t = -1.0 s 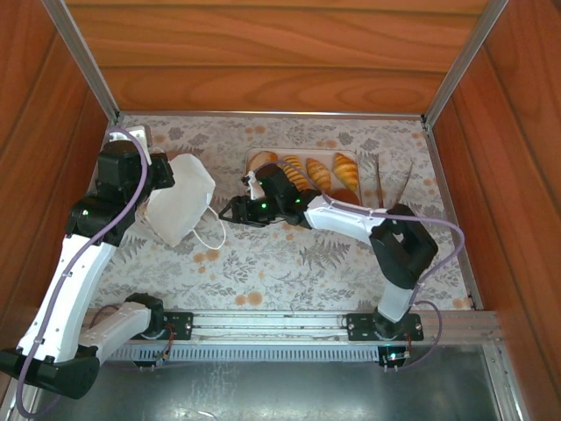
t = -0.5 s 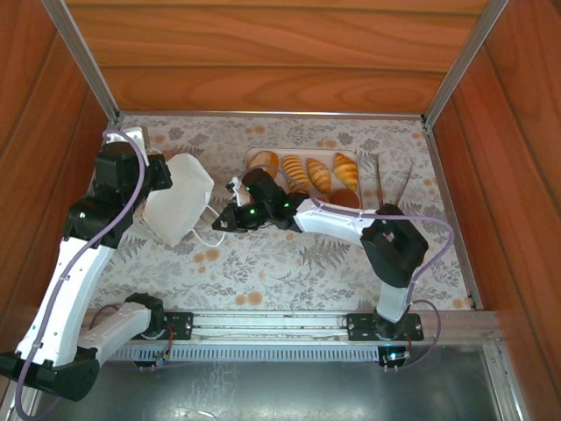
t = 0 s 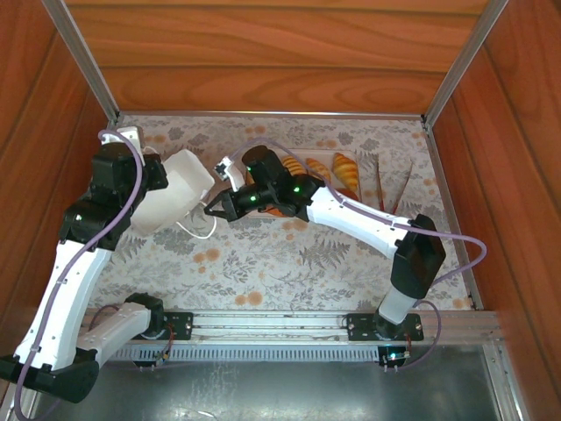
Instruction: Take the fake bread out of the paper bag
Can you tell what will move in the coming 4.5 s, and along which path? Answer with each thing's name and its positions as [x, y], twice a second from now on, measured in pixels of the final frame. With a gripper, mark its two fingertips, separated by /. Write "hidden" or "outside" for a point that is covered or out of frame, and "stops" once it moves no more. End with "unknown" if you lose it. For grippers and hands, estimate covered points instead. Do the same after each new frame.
white paper bag: [172, 195] [174, 181] [184, 164] [190, 160] [190, 160] [190, 160] [192, 158] [196, 154] stops
robot's left gripper: [152, 156]/[153, 156] [155, 128]/[155, 128] [155, 111]/[155, 111] [147, 104]/[168, 99] [119, 107]/[158, 99] [100, 184]/[136, 168] [127, 203]/[158, 195] [135, 192]/[165, 186] stops
robot's right gripper: [206, 212]/[206, 212] [210, 166]/[210, 166] [223, 138]/[223, 138] [229, 135]/[241, 134] [287, 125]/[323, 115] [377, 190]/[412, 194] [370, 204]/[401, 209] [357, 188]/[386, 188] [356, 188]/[385, 188] [360, 183]/[389, 186]

